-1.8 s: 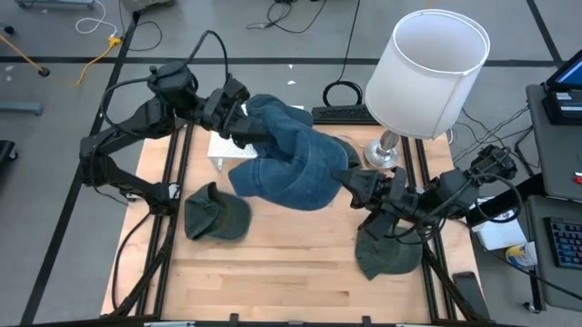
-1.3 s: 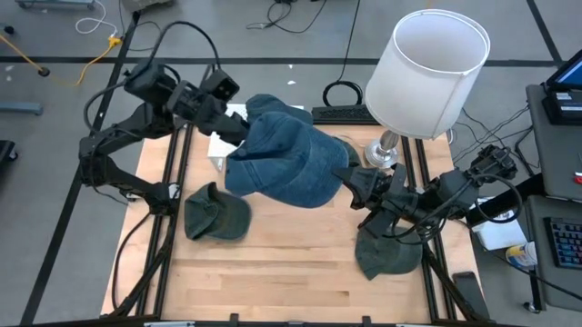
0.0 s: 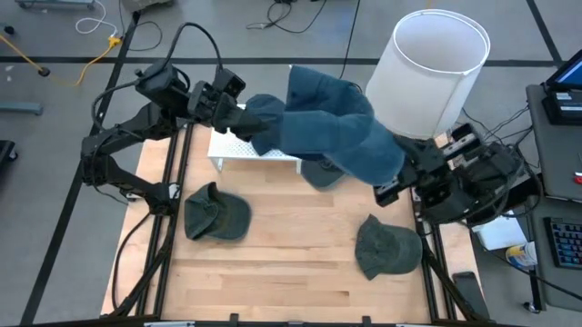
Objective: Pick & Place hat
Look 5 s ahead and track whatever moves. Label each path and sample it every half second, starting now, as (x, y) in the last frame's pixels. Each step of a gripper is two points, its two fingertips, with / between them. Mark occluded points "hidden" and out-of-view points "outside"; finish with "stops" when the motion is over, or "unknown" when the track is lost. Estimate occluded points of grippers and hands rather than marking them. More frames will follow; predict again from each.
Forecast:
blue denim cap: (336, 125) (329, 129) (315, 129) (315, 134) (305, 136) (306, 142) (306, 147) (307, 153) (245, 103) (254, 95) (276, 93)
robot's left gripper: (268, 128)/(259, 122) (278, 138)/(270, 131) (284, 137)/(274, 128) (283, 125)/(275, 117) (273, 97)/(267, 91) (275, 99)/(268, 93) (280, 113)/(276, 109) (271, 110)/(271, 110) (237, 83)/(237, 83) (243, 64)/(242, 64) (262, 42)/(262, 42)
robot's right gripper: (388, 138)/(389, 137) (382, 140)/(382, 140) (363, 139)/(364, 139) (363, 144)/(363, 144) (359, 159)/(360, 159) (357, 165)/(357, 165) (358, 169)/(358, 169) (356, 173)/(358, 170) (346, 202)/(350, 189) (346, 215)/(348, 203) (342, 200)/(345, 188)

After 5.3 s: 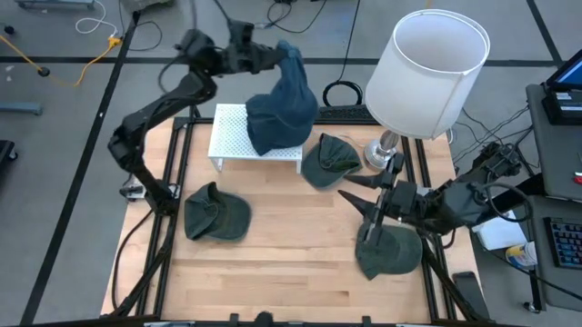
blue denim cap: (289, 91) (295, 102) (290, 109) (282, 113) (276, 119) (274, 120) (274, 119) (275, 120) (277, 120) stops
robot's left gripper: (286, 54)/(286, 54) (299, 70)/(299, 70) (292, 82)/(292, 82) (268, 91)/(268, 91) (252, 107)/(252, 107) (247, 113)/(247, 113) (244, 109)/(251, 110) (207, 105)/(220, 108) (220, 115)/(230, 117) (235, 122)/(245, 123) (225, 121)/(235, 122)
robot's right gripper: (338, 189)/(342, 177) (336, 184)/(341, 172) (336, 184)/(341, 172) (336, 184)/(341, 172) (335, 180)/(340, 168) (334, 175)/(339, 163) (334, 175)/(339, 164) (331, 177)/(336, 166) (325, 185)/(330, 174) stops

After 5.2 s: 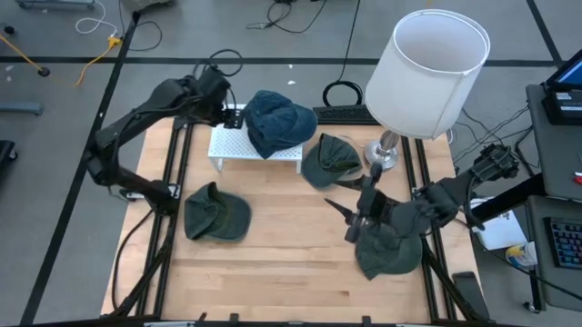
dark green cap: (331, 161) (331, 161) (331, 161) (331, 161) (331, 161) (330, 169) (326, 197) (323, 225) (314, 239) (305, 224) (298, 203)
robot's left gripper: (224, 121)/(235, 123) (233, 133)/(242, 139) (236, 137)/(243, 142) (236, 137)/(243, 144) (236, 138)/(243, 144) (236, 137)/(243, 143) (237, 136)/(242, 144) (240, 145)/(242, 154) (240, 164)/(242, 172) (239, 187)/(236, 197) (247, 199)/(242, 212)
robot's right gripper: (325, 198)/(332, 182) (325, 194)/(329, 179) (326, 204)/(323, 192) (333, 193)/(329, 182) (331, 183)/(327, 173) (331, 185)/(331, 184) (331, 207)/(331, 206) (331, 230)/(331, 229) (324, 227)/(324, 227) (321, 202)/(321, 201) (318, 192)/(318, 192)

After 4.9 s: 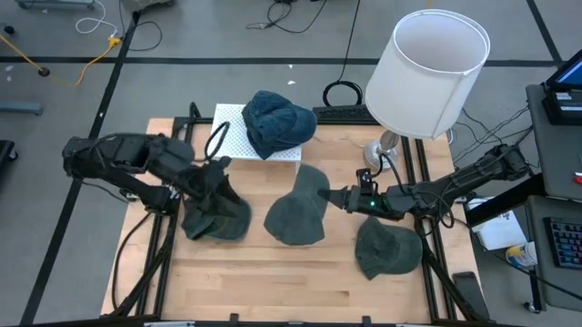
dark green cap: (298, 208) (297, 184) (292, 171) (292, 166) (292, 164) (292, 166) (292, 168) (291, 169) (272, 160) (234, 131) (223, 97)
robot's left gripper: (244, 204)/(238, 216) (245, 173)/(247, 190) (255, 185)/(257, 200) (265, 188)/(266, 203) (269, 186)/(270, 198) (270, 174)/(273, 185) (272, 178)/(275, 184) (267, 168)/(268, 169) (242, 144)/(244, 145) (225, 100)/(226, 100) (210, 71)/(211, 70)
robot's right gripper: (318, 192)/(318, 192) (321, 172)/(321, 172) (319, 157)/(319, 157) (321, 152)/(321, 152) (322, 150)/(322, 151) (322, 154)/(322, 155) (322, 154)/(322, 154) (319, 160)/(317, 162) (314, 179)/(312, 172) (321, 222)/(310, 208) (321, 223)/(310, 209)

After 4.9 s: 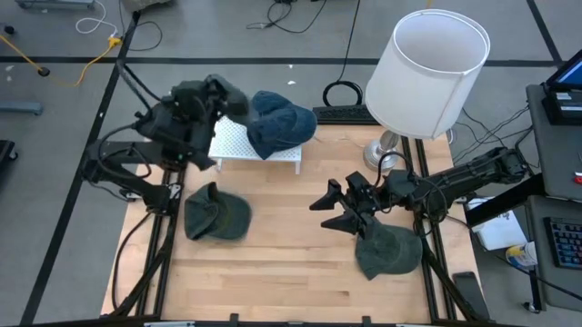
dark green cap: (225, 101) (218, 80) (223, 82) (208, 92) (204, 103) (215, 110) (224, 118) (226, 124) stops
robot's left gripper: (212, 74)/(214, 74) (200, 58)/(201, 58) (206, 49)/(207, 50) (198, 57)/(199, 58) (189, 89)/(190, 89) (210, 104)/(211, 103) (236, 114)/(237, 113) (249, 116)/(250, 115) (246, 118)/(254, 114) stops
robot's right gripper: (321, 223)/(310, 209) (321, 224)/(310, 209) (326, 230)/(313, 214) (322, 216)/(310, 200) (319, 204)/(308, 188) (328, 207)/(313, 196) (341, 206)/(323, 194) stops

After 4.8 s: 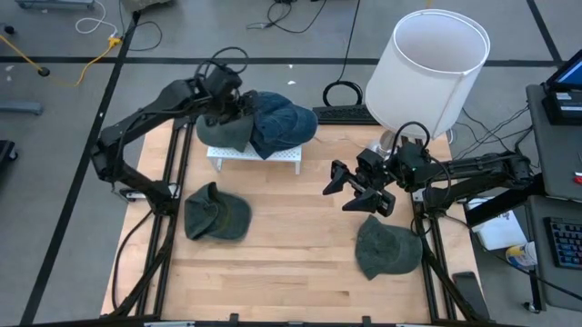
dark green cap: (216, 214) (216, 214) (216, 214) (216, 214) (216, 214) (216, 214) (216, 214) (217, 221) (217, 230) (217, 239) (237, 243)
robot's left gripper: (242, 115)/(254, 110) (254, 135)/(262, 142) (244, 170)/(245, 184) (223, 212)/(221, 228) (230, 224)/(229, 241) (225, 236)/(224, 252) (218, 234)/(218, 248) (219, 227)/(219, 238) (219, 241)/(219, 242) (217, 246)/(217, 246) (232, 234)/(231, 235)
robot's right gripper: (342, 206)/(324, 193) (339, 207)/(322, 194) (335, 204)/(320, 190) (333, 200)/(318, 187) (334, 201)/(319, 187) (333, 201)/(318, 187) (331, 203)/(317, 189) (331, 203)/(317, 189) (330, 202)/(317, 189) (331, 204)/(317, 189) (326, 201)/(315, 185)

